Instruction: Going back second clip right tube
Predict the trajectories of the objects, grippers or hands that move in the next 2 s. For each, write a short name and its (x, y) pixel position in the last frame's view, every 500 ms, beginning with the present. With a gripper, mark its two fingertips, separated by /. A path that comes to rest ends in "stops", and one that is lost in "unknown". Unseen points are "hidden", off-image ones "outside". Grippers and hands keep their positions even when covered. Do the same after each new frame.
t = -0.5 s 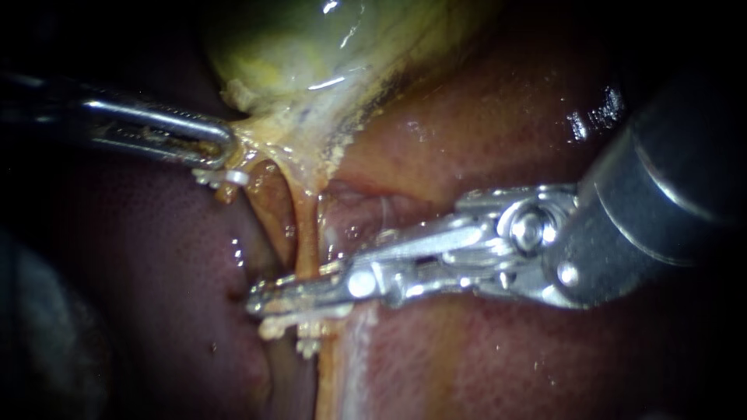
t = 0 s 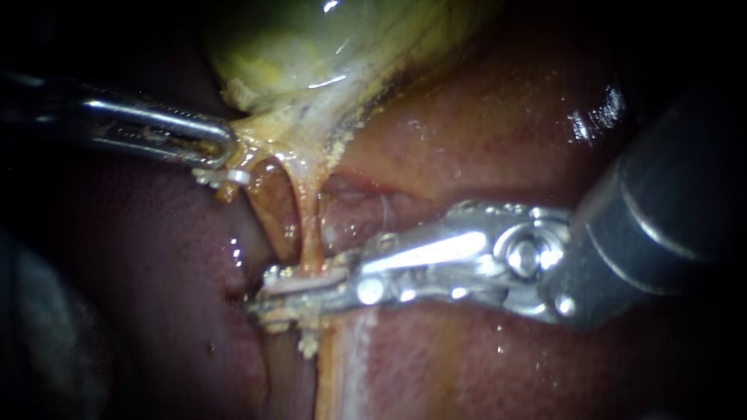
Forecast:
white surgical clip: (303, 282) (313, 282) (317, 282) (320, 286) (343, 297)
white surgical clip: (303, 313) (313, 308) (317, 304) (321, 306) (343, 315)
white surgical clip: (221, 177) (221, 179) (222, 180) (228, 183) (285, 197)
green gallbladder: (341, 56) (341, 56) (341, 56) (345, 60) (362, 72)
thin tan tissue tube: (313, 280) (317, 280) (320, 280) (323, 282) (350, 294)
left gripper: (236, 140)/(231, 159) (236, 142)/(231, 160) (236, 142)/(231, 161) (243, 146)/(238, 165) (298, 161)/(291, 180)
right gripper: (254, 291)/(247, 307) (314, 253)/(302, 306) (393, 203)/(384, 281) (461, 202)/(456, 282) (465, 202)/(461, 282)

